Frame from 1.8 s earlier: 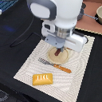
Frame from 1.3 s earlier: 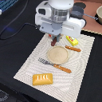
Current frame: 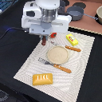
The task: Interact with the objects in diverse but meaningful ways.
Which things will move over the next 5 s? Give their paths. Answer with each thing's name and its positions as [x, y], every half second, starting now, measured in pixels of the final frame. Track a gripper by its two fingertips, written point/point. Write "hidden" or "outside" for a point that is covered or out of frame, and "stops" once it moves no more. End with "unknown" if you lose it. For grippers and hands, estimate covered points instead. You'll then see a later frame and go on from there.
brown sausage: [44, 39] [40, 41] [34, 45] [28, 53] [23, 60] [26, 64] [28, 67] [29, 69] stops
gripper: [42, 36]/[45, 36] [38, 38]/[42, 38] [32, 42]/[35, 42] [25, 50]/[29, 50] [19, 57]/[23, 57] [20, 62]/[24, 62] [23, 66]/[27, 66] [26, 68]/[29, 68] [25, 67]/[32, 67] [21, 59]/[39, 59] [22, 60]/[39, 52]

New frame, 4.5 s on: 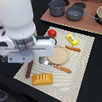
gripper: [22, 60]/[38, 60] [22, 60]/[40, 52] [24, 64]/[35, 50] [26, 69]/[32, 53] [33, 70]/[38, 54] [38, 73]/[41, 57] [38, 77]/[42, 61] [40, 83]/[44, 66] [41, 86]/[45, 69] [40, 86]/[44, 70] [40, 86]/[43, 72]

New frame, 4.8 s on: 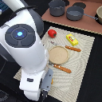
golden bread loaf: [43, 79] hidden hidden hidden [68, 52] [64, 47] [62, 48] [60, 49] [59, 52] [60, 53] [60, 53]
gripper: [40, 86]/[43, 71] [40, 84]/[43, 74] [49, 79]/[51, 69] [62, 64]/[62, 54] [69, 54]/[67, 46] [66, 49]/[63, 41] [63, 48]/[60, 41] [62, 51]/[59, 44] [61, 53]/[58, 46] [63, 56]/[58, 46] [70, 49]/[63, 37]

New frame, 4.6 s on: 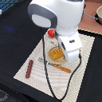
gripper: [65, 56]/[59, 45] [71, 46]/[63, 34] [70, 37]/[67, 26] [63, 32]/[65, 21] [58, 27]/[58, 18] [53, 26]/[59, 18] [50, 25]/[59, 19] [49, 26]/[58, 20] [49, 28]/[58, 22] [49, 32]/[58, 26] [48, 36]/[56, 31]

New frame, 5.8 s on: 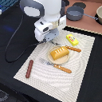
gripper: [50, 37]/[50, 37] [51, 37]/[51, 37] [49, 37]/[55, 33] [48, 31]/[59, 26] [45, 26]/[58, 24] [44, 24]/[57, 26] [43, 25]/[55, 28] [42, 26]/[53, 29] [42, 26]/[52, 30] [43, 26]/[53, 30] [42, 27]/[53, 32]

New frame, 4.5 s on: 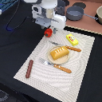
red tomato: [48, 33] [48, 33] [48, 33] [48, 30] [50, 24] [49, 23] [47, 25] [43, 30] [37, 38] [36, 47] [37, 55]
gripper: [43, 26]/[53, 30] [42, 27]/[53, 32] [43, 29]/[51, 33] [45, 29]/[51, 31] [46, 20]/[54, 22] [44, 20]/[53, 21] [41, 23]/[51, 23] [37, 29]/[46, 26] [30, 37]/[39, 34] [29, 46]/[39, 43] [30, 53]/[41, 50]

